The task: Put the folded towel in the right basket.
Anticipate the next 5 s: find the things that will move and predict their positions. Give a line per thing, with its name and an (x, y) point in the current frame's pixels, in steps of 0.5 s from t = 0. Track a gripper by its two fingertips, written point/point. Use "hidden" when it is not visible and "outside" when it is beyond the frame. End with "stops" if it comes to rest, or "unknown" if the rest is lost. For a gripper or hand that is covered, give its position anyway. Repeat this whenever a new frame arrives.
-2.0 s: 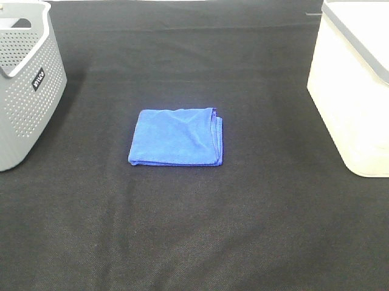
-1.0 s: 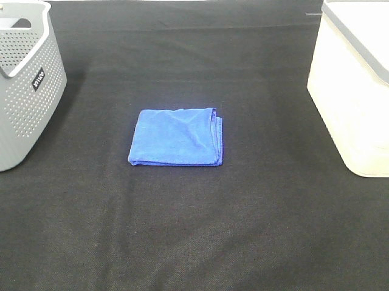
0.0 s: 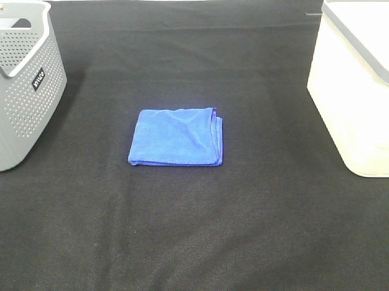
folded blue towel: (176, 138) (176, 138) (176, 138) (176, 138) (176, 138) (176, 138) (176, 138) (176, 138) (176, 138) (174, 138) (168, 139)
black robot gripper: outside outside outside outside outside outside (197, 99)/(248, 119) (203, 117)/(248, 134) (205, 127)/(246, 143) (180, 127)/(222, 143) (167, 139)/(188, 146)

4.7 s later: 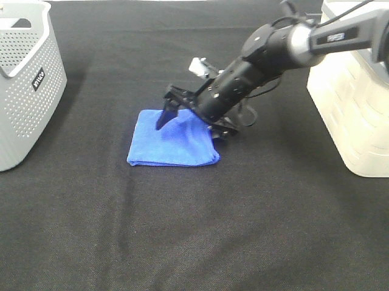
folded blue towel: (173, 139) (166, 139) (164, 153) (193, 54) (259, 49) (328, 50) (388, 52) (387, 55) stops
black robot gripper: (157, 129)/(201, 144) (172, 144)/(181, 147) (170, 150)/(176, 152) (195, 44)/(200, 46) outside outside outside outside outside outside outside

